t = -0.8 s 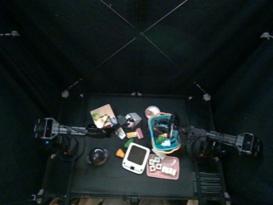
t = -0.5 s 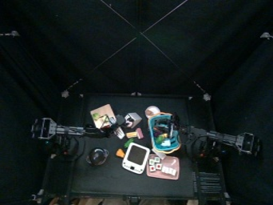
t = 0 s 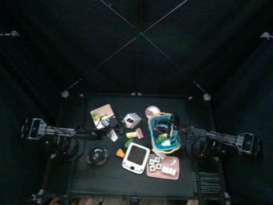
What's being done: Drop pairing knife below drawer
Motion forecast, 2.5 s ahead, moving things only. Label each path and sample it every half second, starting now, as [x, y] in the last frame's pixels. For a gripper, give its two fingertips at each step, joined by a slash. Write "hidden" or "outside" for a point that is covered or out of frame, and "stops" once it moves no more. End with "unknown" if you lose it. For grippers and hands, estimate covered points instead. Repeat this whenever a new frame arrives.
paring knife with black handle: [125, 125] [119, 126] [116, 133] [113, 139] [112, 143] [111, 144]
left gripper: [122, 126]/[122, 124] [117, 128]/[116, 125] [113, 133]/[113, 131] [110, 139]/[110, 137] [107, 144]/[108, 141] [106, 146]/[108, 143]

